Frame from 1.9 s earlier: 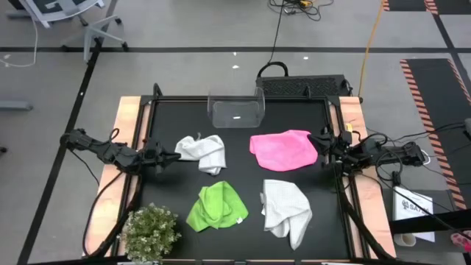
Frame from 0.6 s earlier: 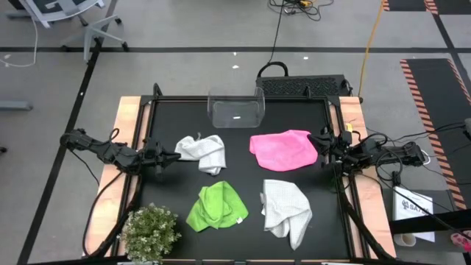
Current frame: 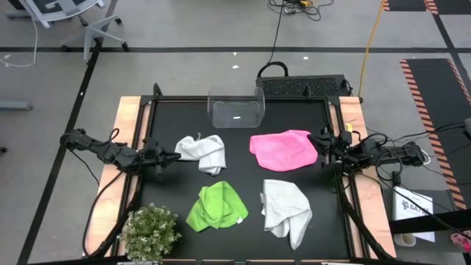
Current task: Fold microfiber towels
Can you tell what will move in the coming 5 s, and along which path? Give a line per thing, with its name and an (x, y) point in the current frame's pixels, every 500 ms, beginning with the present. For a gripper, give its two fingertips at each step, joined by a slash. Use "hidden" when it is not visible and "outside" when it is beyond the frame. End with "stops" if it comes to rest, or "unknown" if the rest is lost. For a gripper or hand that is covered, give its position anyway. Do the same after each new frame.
robot's left gripper: (181, 156)/(181, 157) (181, 156)/(181, 157) (181, 156)/(181, 157) (180, 148)/(180, 149) (173, 134)/(173, 135) (168, 127)/(168, 128) (173, 118)/(174, 119) (177, 118)/(178, 119) stops
robot's right gripper: (306, 138)/(306, 138) (306, 138)/(306, 138) (307, 137)/(307, 137) (309, 136)/(309, 136) (310, 130)/(310, 130) (312, 121)/(312, 121) (278, 131)/(280, 127) (284, 142)/(288, 135) (293, 158)/(298, 152) (283, 177)/(286, 172) (289, 186)/(292, 181)

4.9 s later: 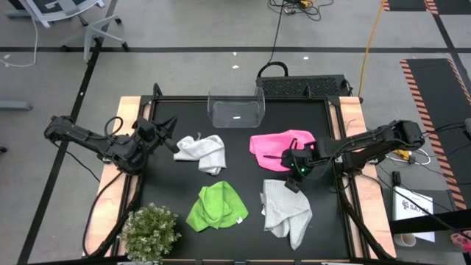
white waffle towel: (286, 211) (286, 211) (285, 213) (286, 210) (292, 207) (292, 207) (284, 205) (260, 184) (257, 179) stops
robot's left gripper: (177, 116)/(179, 117) (178, 117)/(179, 118) (178, 118)/(180, 119) (181, 120)/(182, 121) (181, 121)/(182, 122) (208, 147)/(208, 147) (208, 138)/(208, 138) (222, 146)/(222, 146) (227, 145)/(228, 146) stops
robot's right gripper: (289, 186)/(291, 180) (289, 193)/(292, 187) (287, 191)/(288, 188) (286, 187)/(286, 187) (302, 187)/(303, 187) (300, 188)/(300, 188) (278, 187)/(278, 187) (258, 165)/(258, 165) (258, 160)/(258, 160) (246, 172)/(246, 172) (250, 164)/(251, 159)

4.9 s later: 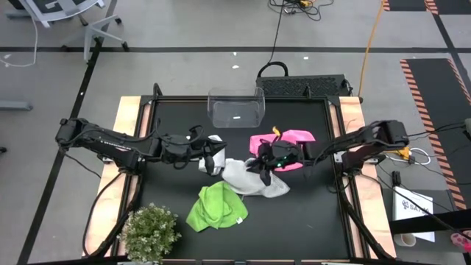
pink towel: (284, 150) (284, 150) (289, 146) (296, 140) (300, 137) stops
white towel with loop: (202, 152) (202, 152) (202, 152) (202, 152) (202, 152) (202, 152) (182, 149) (177, 148) stops
green towel: (217, 208) (217, 208) (217, 208) (217, 208) (217, 208) (217, 208) (217, 208) (217, 208) (214, 206) (200, 202) (197, 202)
robot's left gripper: (227, 144)/(228, 144) (227, 143)/(228, 144) (227, 143)/(228, 143) (227, 143)/(227, 144) (214, 150)/(215, 151) (220, 153)/(220, 154) (191, 154)/(191, 154) (214, 178)/(214, 178) (214, 200)/(214, 200) (182, 198)/(182, 198) (215, 176)/(215, 177)
robot's right gripper: (248, 169)/(248, 165) (269, 157)/(269, 157) (276, 153)/(276, 153) (277, 144)/(277, 144) (271, 144)/(271, 144) (271, 142)/(271, 142) (271, 142)/(271, 142) (272, 143)/(272, 143) (271, 145)/(271, 145) (272, 147)/(272, 147) (283, 171)/(284, 171)

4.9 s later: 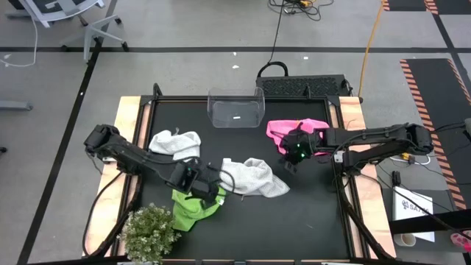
white waffle towel: (254, 178) (253, 178) (253, 178) (252, 178) (253, 175) (254, 171) (255, 168) stops
robot's left gripper: (212, 182)/(212, 182) (217, 166)/(217, 167) (218, 165)/(218, 166) (218, 164)/(219, 166) (218, 164)/(219, 166) (222, 160)/(222, 162) (241, 157)/(241, 159) (242, 178)/(241, 181) (242, 180)/(241, 190) (239, 186)/(238, 195) (239, 186)/(238, 192)
robot's right gripper: (279, 164)/(279, 164) (290, 186)/(292, 182) (288, 193)/(292, 189) (281, 191)/(283, 189) (278, 190)/(278, 189) (274, 170)/(274, 170) (275, 147)/(275, 147) (275, 148)/(275, 148) stops

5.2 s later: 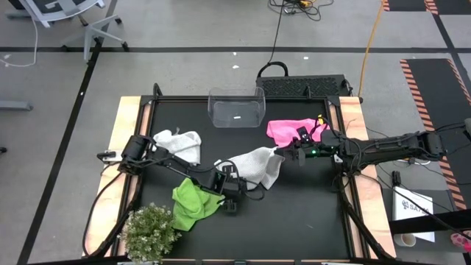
white waffle towel: (252, 168) (255, 163) (257, 158) (246, 131) (248, 120) (257, 152) (255, 172) (254, 170) (253, 165) stops
robot's left gripper: (239, 186)/(239, 188) (229, 164)/(229, 164) (219, 125)/(219, 125) (211, 89)/(211, 89) (209, 106)/(209, 106) (214, 160)/(214, 160) (218, 190)/(218, 190) (221, 161)/(221, 161) (223, 154)/(223, 155) (220, 150)/(220, 150) (219, 140)/(221, 143)
robot's right gripper: (275, 151)/(275, 151) (278, 145)/(278, 145) (287, 135)/(287, 135) (283, 100)/(283, 100) (284, 123)/(284, 123) (288, 173)/(288, 173) (294, 205)/(294, 205) (286, 183)/(286, 183) (284, 157)/(284, 157) (287, 150)/(287, 150) (288, 146)/(290, 145)

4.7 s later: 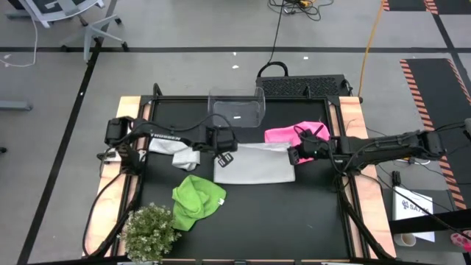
robot's left gripper: (220, 144)/(221, 146) (219, 141)/(222, 144) (222, 165)/(222, 170) (225, 176)/(224, 180) (221, 179)/(221, 184) (221, 180)/(221, 184) (222, 176)/(222, 181) (222, 175)/(222, 179) (220, 177)/(221, 181) (216, 177)/(216, 177) (216, 166)/(216, 166)
robot's right gripper: (287, 149)/(288, 149) (285, 147)/(288, 145) (285, 171)/(285, 171) (287, 182)/(288, 179) (288, 187)/(289, 181) (291, 188)/(290, 182) (289, 186)/(288, 179) (289, 186)/(287, 180) (287, 181)/(286, 177) (286, 180)/(286, 180) (284, 170)/(284, 170)

